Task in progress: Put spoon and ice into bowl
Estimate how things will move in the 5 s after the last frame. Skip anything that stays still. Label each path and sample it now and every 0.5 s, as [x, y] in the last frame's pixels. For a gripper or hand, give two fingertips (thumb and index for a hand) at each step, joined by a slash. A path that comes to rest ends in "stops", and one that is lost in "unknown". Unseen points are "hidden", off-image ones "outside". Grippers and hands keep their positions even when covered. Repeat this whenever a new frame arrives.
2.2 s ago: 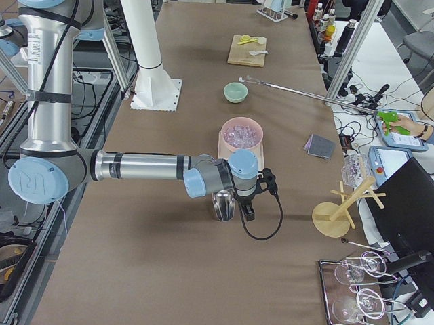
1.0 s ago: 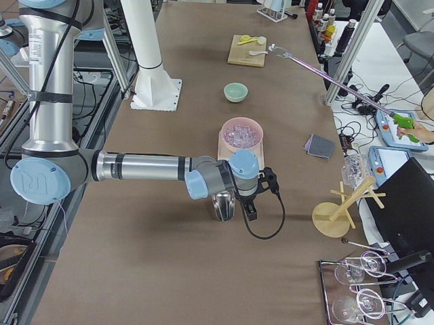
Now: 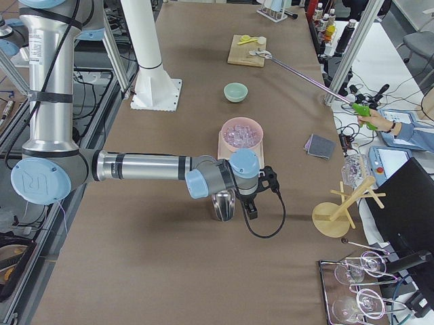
white spoon: [258, 53] [255, 53] [252, 52] stops
reacher tool with green handle: [316, 83] [311, 83] [306, 83] [320, 72] [373, 72] hidden hidden hidden hidden hidden hidden
human hand: [368, 110]/[358, 118] [361, 108]/[352, 116] [355, 106]/[346, 113] [379, 106]/[366, 112] outside outside outside outside outside outside outside
robot's left gripper: outside outside outside outside outside outside [251, 0]/[249, 5] [252, 21]/[253, 26] [247, 39]/[249, 45] [247, 47]/[249, 52] [247, 49]/[248, 53]
robot's right gripper: [243, 193]/[250, 214] [243, 192]/[251, 213] [243, 191]/[252, 212] [244, 190]/[252, 211] [244, 189]/[253, 210] [247, 182]/[255, 203] [255, 163]/[262, 183] [254, 148]/[260, 165] [253, 135]/[258, 152] [252, 132]/[256, 149] [251, 132]/[256, 149]

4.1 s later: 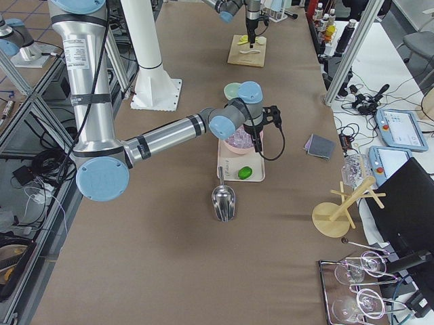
white spoon: [249, 51] [249, 51] [249, 51] [249, 51] [250, 50] [248, 57] [246, 69] [243, 78] [241, 88] [239, 93] [239, 93]
robot's left gripper: [247, 42]/[249, 48] [247, 47]/[249, 53] [247, 50]/[248, 53] [248, 51]/[248, 52] [250, 51]/[250, 51] [252, 53]/[252, 54] [245, 71]/[246, 72] [243, 82]/[243, 83] [244, 77]/[245, 80] [250, 64]/[253, 69] [254, 59]/[257, 64]
robot's right gripper: [253, 133]/[257, 150] [251, 132]/[256, 149] [251, 132]/[256, 149] [251, 133]/[255, 150] [251, 129]/[256, 146] [250, 126]/[254, 142] [246, 125]/[250, 141] [244, 125]/[248, 140] [241, 125]/[246, 140] [238, 126]/[243, 136] [235, 131]/[242, 137]

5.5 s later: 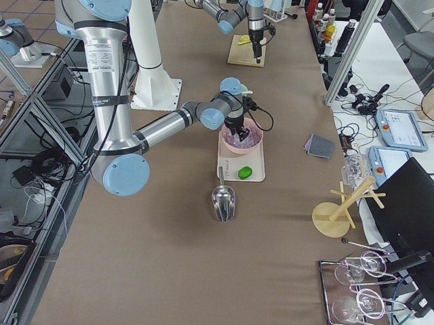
clear ice cube: [238, 142] [238, 142] [238, 137] [240, 125] [241, 113] [238, 103] [235, 92] [233, 88] [233, 92] stops
robot's left gripper: [255, 58]/[257, 63] [255, 58]/[257, 63] [255, 58]/[257, 63] [255, 57]/[258, 62] [261, 49]/[263, 54] [262, 33]/[261, 37] [262, 29]/[262, 34] [263, 27]/[262, 31] [262, 11]/[259, 16] outside/[248, 1] outside
robot's right gripper: [234, 136]/[241, 141] [234, 139]/[242, 144] [235, 141]/[241, 145] [237, 140]/[240, 142] [241, 113]/[244, 116] [238, 88]/[239, 91] [231, 84]/[233, 87] [233, 83]/[238, 92] [252, 106]/[259, 120] [255, 151]/[266, 167] [248, 197]/[259, 217]

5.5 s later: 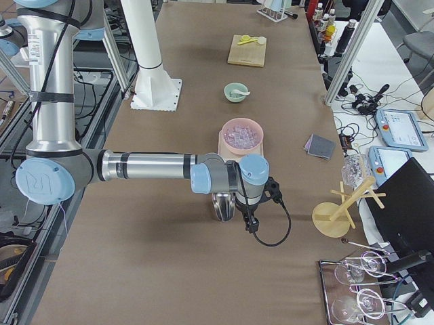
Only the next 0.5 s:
robot's right gripper: [237, 207]/[246, 229] [228, 208]/[237, 230]

